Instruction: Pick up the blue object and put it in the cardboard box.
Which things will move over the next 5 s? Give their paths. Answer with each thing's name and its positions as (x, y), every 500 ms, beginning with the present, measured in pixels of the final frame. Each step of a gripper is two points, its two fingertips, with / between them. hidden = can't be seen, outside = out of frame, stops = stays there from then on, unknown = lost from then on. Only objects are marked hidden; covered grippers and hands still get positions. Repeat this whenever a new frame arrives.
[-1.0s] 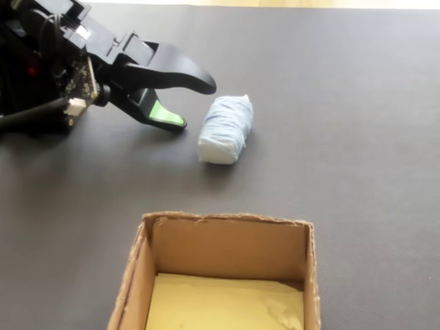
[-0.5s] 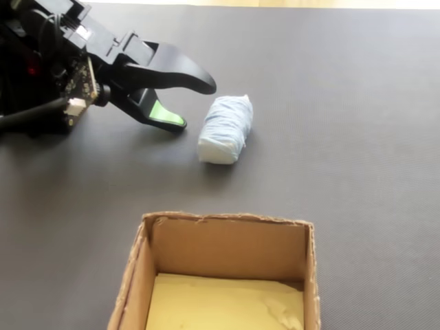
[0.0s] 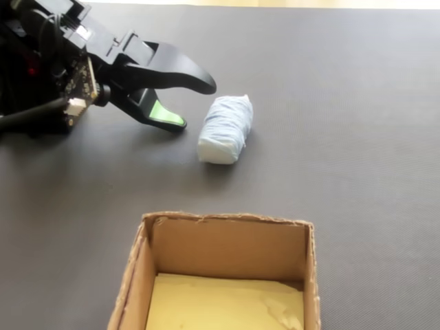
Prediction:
light blue yarn spool: (225, 130) (225, 130) (225, 130) (225, 130) (225, 130) (225, 130) (229, 131) (249, 134) (239, 89) (221, 112) (191, 234)
black robot gripper: (213, 90)/(184, 125) (213, 90)/(184, 125) (213, 90)/(184, 125) (213, 91)/(184, 125) (214, 94)/(183, 124) (224, 103)/(182, 123) (255, 125)/(206, 135) (272, 131)/(229, 140) (259, 75)/(217, 105) (237, 99)/(196, 127) (208, 220)/(177, 221)

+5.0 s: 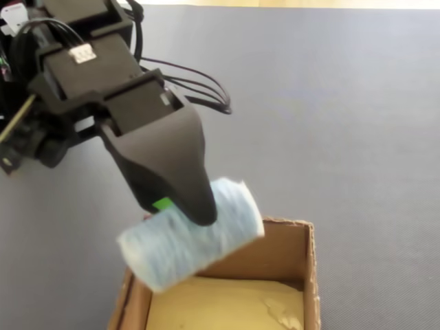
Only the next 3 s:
light blue yarn spool: (191, 234) (198, 265) (204, 295) (206, 301) stops
black robot gripper: (208, 220)/(177, 221) (222, 148)/(193, 169) (236, 76)/(209, 116) (218, 88)/(187, 124) (215, 85)/(185, 123) stops

